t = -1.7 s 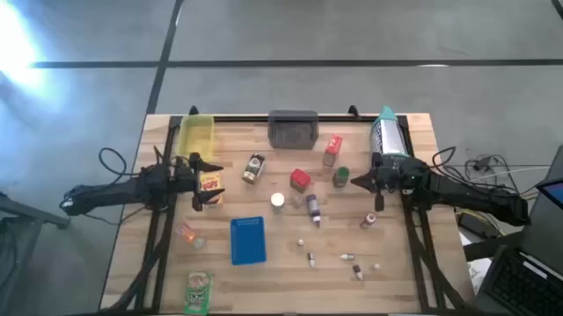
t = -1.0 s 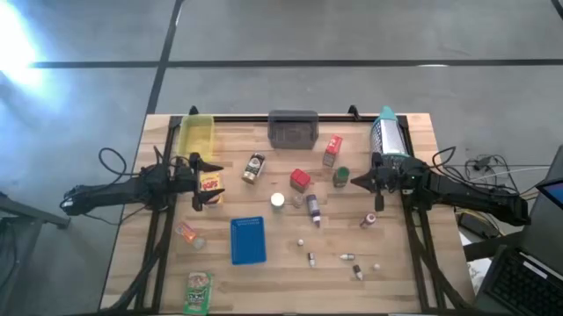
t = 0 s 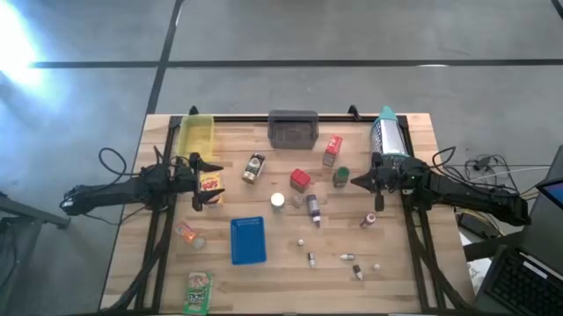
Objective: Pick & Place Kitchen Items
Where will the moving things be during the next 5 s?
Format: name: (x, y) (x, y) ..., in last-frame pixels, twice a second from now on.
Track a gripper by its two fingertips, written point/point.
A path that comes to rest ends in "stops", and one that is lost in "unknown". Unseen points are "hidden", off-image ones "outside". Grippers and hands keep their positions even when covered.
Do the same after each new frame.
robot's right gripper: (350, 181)/(350, 181) (350, 181)/(350, 181) (363, 164)/(363, 164) (370, 136)/(370, 136) (353, 142)/(353, 142) (354, 140)/(354, 140) (351, 140)/(352, 138) (340, 144)/(342, 134) (333, 142)/(334, 126) (330, 133)/(334, 114) (328, 134)/(331, 116)

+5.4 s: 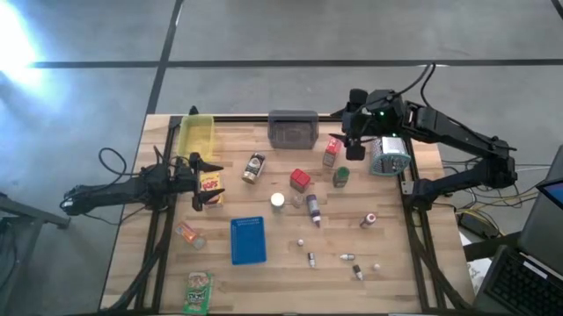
robot's right gripper: (330, 132)/(331, 116) (337, 125)/(337, 111) (336, 121)/(336, 109) (330, 111)/(330, 100) (325, 121)/(323, 110) (326, 122)/(323, 116) (325, 119)/(324, 116) (326, 121)/(323, 113) (334, 122)/(331, 109) (331, 126)/(331, 108) (332, 128)/(324, 110)

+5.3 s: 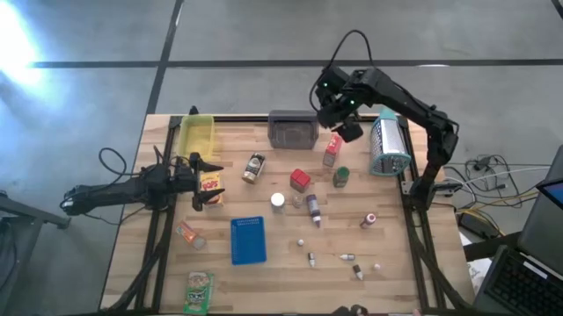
robot's right gripper: (331, 132)/(322, 117) (337, 138)/(326, 126) (339, 141)/(326, 127) (340, 144)/(328, 132) (338, 148)/(327, 137) (339, 149)/(326, 137) (338, 152)/(326, 142) (337, 153)/(326, 145) (338, 156)/(329, 149) (335, 154)/(327, 148) (334, 154)/(327, 148)

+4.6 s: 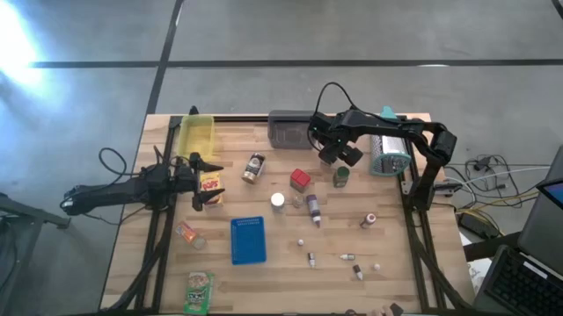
small red carton: (330, 150) (329, 150) (327, 149) (327, 147) (323, 140) (321, 140) (321, 140) (320, 140) (312, 134) stops
robot's left gripper: (225, 171)/(227, 191) (225, 171)/(227, 191) (225, 171)/(227, 191) (225, 171)/(227, 191) (225, 171)/(227, 191) (225, 171)/(227, 191) (225, 171)/(227, 191) (218, 157)/(220, 176) (219, 157)/(220, 176) (219, 157)/(220, 175) (240, 150)/(245, 172)
robot's right gripper: (335, 154)/(327, 148) (334, 154)/(327, 148) (333, 154)/(328, 147) (332, 153)/(328, 145) (328, 147)/(325, 139) (326, 146)/(324, 139) (326, 147)/(324, 139) (326, 147)/(324, 139) (314, 143)/(313, 135) stops

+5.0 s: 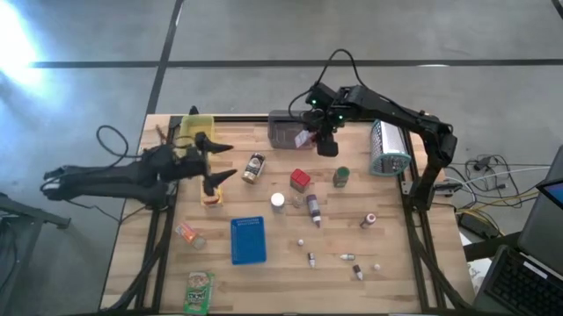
small red carton: (310, 133) (308, 138) (306, 143) (304, 148) stops
robot's left gripper: (240, 150)/(245, 172) (269, 148)/(273, 171) (286, 144)/(290, 167) (288, 140)/(294, 162) (290, 139)/(296, 159) (299, 139)/(303, 160) (301, 139)/(306, 159) (303, 136)/(307, 157) (304, 138)/(307, 154) stops
robot's right gripper: (313, 141)/(312, 134) (309, 149)/(308, 141) (309, 152)/(307, 143) (307, 155)/(306, 146) (306, 154)/(305, 147) (306, 155)/(304, 147) (306, 156)/(304, 146) (306, 155)/(304, 147) (305, 155)/(304, 147) (306, 156)/(304, 146) (306, 160)/(304, 147)

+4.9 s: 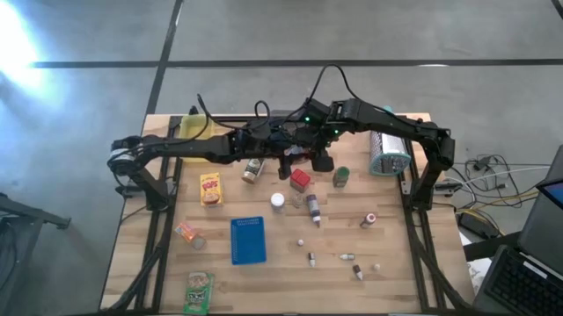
small red carton: (301, 150) (303, 149) (303, 146) (291, 136) (264, 124) (238, 117) (220, 115) (210, 115) (204, 116) (197, 117) (191, 121)
robot's left gripper: (304, 141)/(306, 152) (302, 142)/(305, 153) (302, 141)/(304, 152) (281, 128)/(285, 139) (252, 118)/(259, 127) (227, 114)/(237, 121) (209, 114)/(220, 118) (201, 114)/(212, 117) (194, 116)/(205, 117) (188, 117)/(199, 118) (184, 121)/(194, 122)
robot's right gripper: (306, 159)/(304, 147) (312, 161)/(310, 147) (317, 155)/(316, 142) (323, 149)/(323, 138) (323, 141)/(325, 133) (319, 131)/(320, 127) (317, 115)/(317, 115) (315, 110)/(315, 110) stops

